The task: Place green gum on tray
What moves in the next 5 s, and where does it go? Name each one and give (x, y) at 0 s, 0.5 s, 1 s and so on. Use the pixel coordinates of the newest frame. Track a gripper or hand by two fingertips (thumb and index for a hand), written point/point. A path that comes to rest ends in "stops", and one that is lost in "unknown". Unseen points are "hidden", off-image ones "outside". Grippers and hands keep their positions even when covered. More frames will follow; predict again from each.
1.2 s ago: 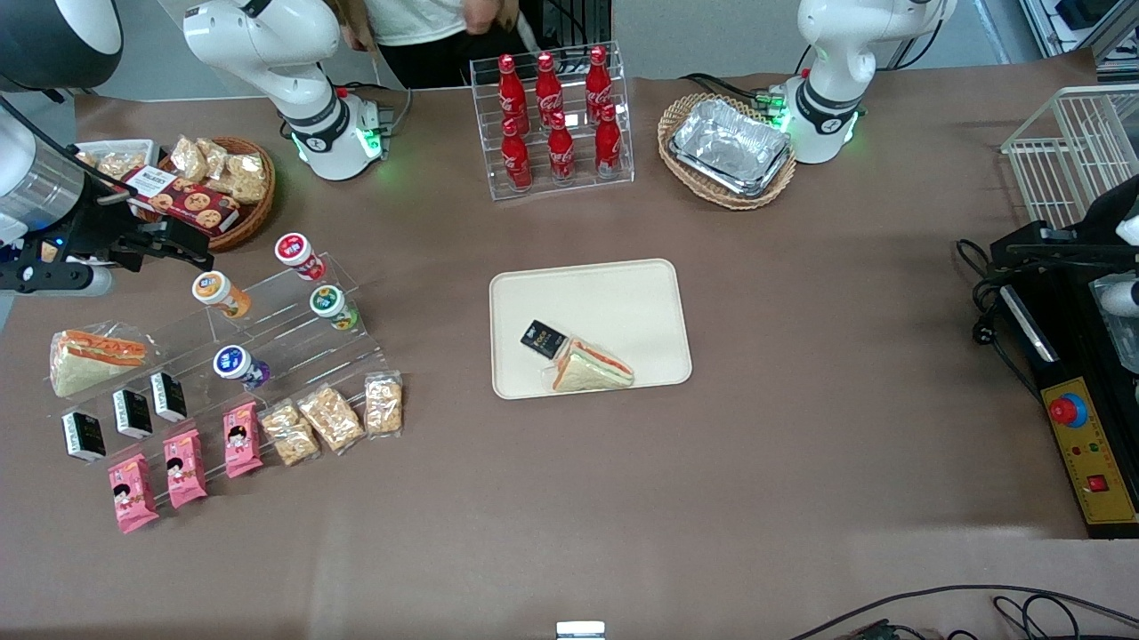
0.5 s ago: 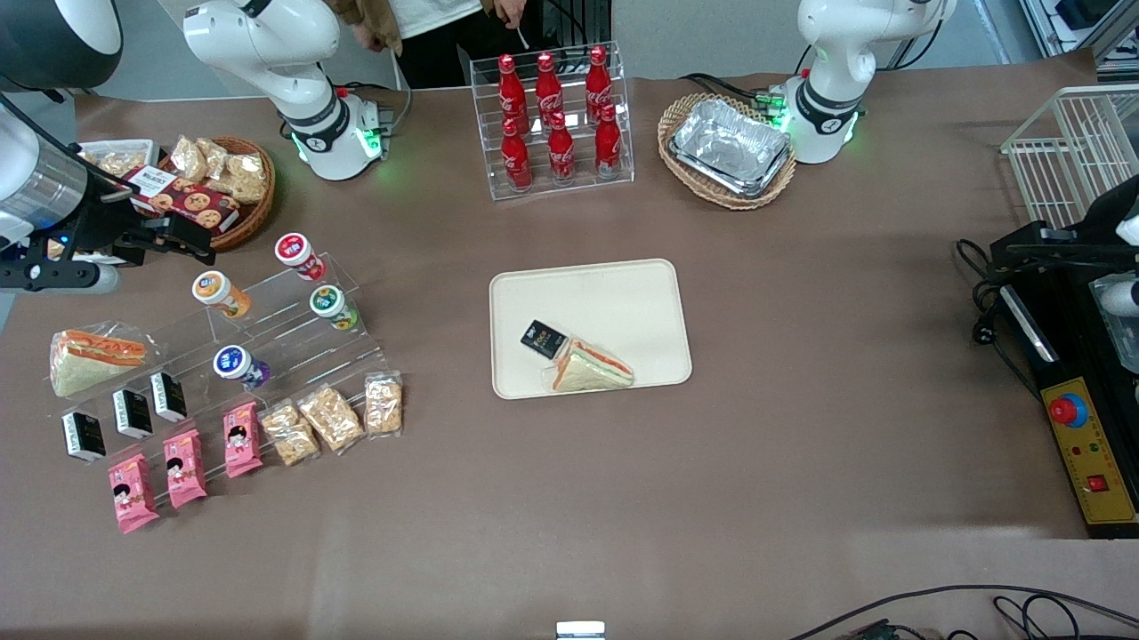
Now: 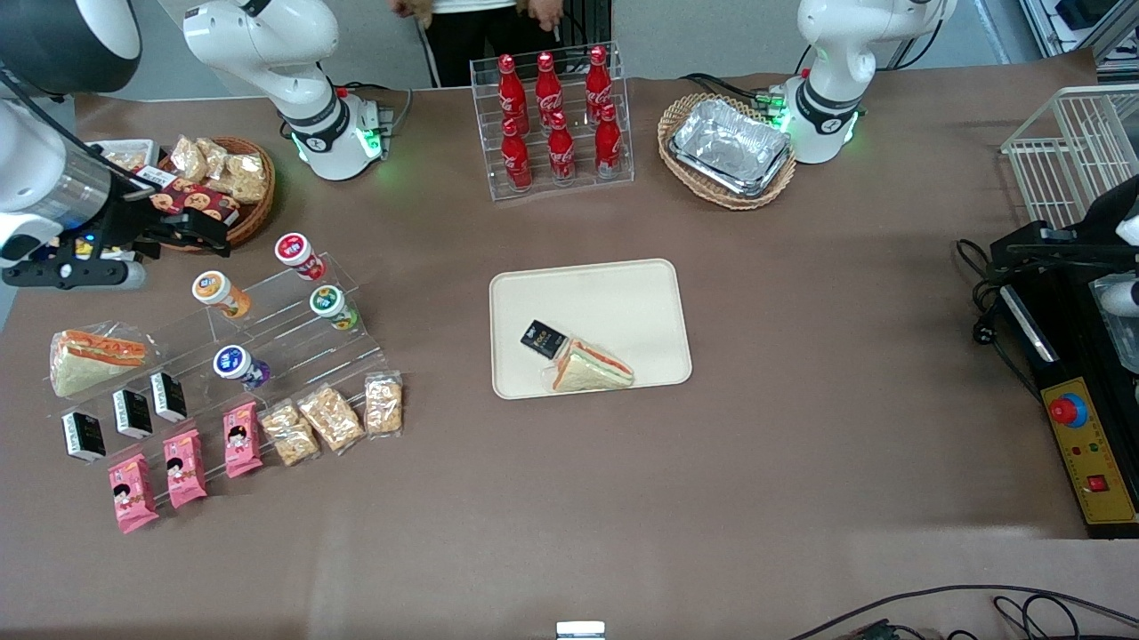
green gum bottle: (333, 308) (333, 308) (333, 308) (333, 308) (333, 308) (335, 309) (331, 309) (310, 299) (306, 274) (380, 245) (436, 231)
human hand on the left: (429, 20)/(422, 27) (441, 14)/(435, 21) (457, 15)/(451, 23) (463, 12)/(456, 19) (464, 9)/(457, 16) (464, 9)/(457, 16) outside outside outside outside outside
human hand on the right: (536, 20)/(545, 28) (556, 10)/(563, 16) (581, 5)/(587, 10) (592, 5)/(599, 11) (596, 5)/(603, 11) (605, 7)/(613, 13) (616, 11)/(626, 18) outside outside outside outside
gripper: (162, 253)/(226, 251) (208, 268)/(267, 265) (260, 291)/(313, 286) (293, 300)/(343, 294) (309, 309)/(356, 303) (317, 311)/(358, 305) (321, 308)/(350, 304) (287, 303)/(320, 298) (269, 270)/(304, 263) (361, 224)/(397, 219) (451, 242)/(485, 238)

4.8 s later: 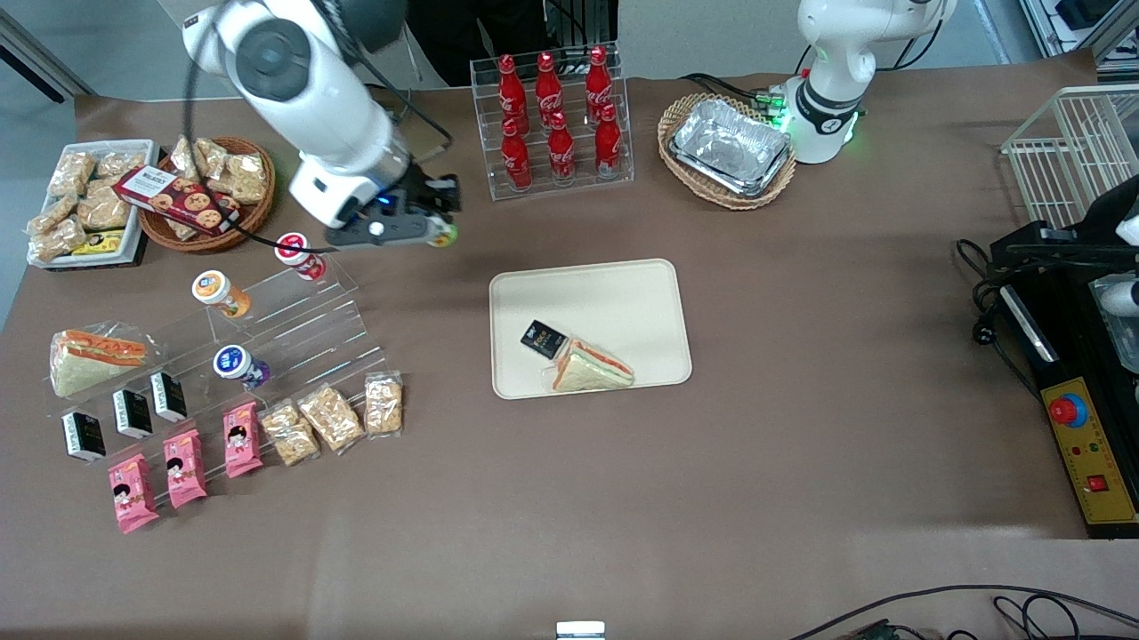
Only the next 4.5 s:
green gum bottle: (436, 231) hidden hidden hidden hidden hidden hidden (534, 295) stops
gripper: (415, 222)/(450, 217) (485, 258)/(517, 255) (511, 289)/(539, 287) (516, 295)/(544, 292) (518, 299)/(546, 296) (518, 300)/(548, 297) (507, 305)/(552, 302) (462, 310)/(513, 312) (388, 303)/(446, 305) (295, 271)/(359, 276)

